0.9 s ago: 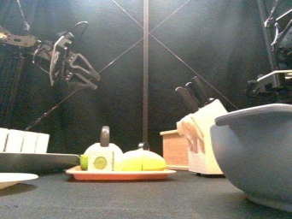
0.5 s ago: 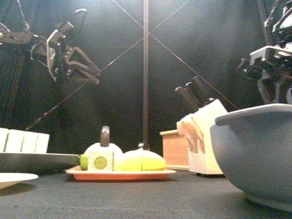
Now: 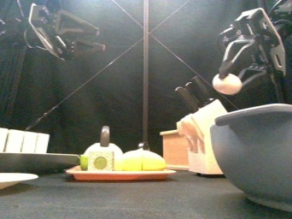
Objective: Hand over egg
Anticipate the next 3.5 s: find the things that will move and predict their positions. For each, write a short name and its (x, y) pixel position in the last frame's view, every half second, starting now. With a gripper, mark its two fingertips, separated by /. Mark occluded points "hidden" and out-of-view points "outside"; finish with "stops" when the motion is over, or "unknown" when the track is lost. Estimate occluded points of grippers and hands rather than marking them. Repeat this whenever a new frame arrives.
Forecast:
white egg: (227, 84) (191, 68) (171, 64) (170, 62) stops
left gripper: (98, 32)/(104, 48) (120, 35)/(126, 48) (155, 53)/(155, 59) (165, 64)/(153, 69) (172, 59)/(161, 63) (175, 61)/(163, 64) (177, 62)/(165, 65) (179, 64)/(167, 67)
right gripper: (221, 77)/(237, 88) (187, 61)/(198, 74) (168, 57)/(179, 70) (167, 54)/(178, 68) stops

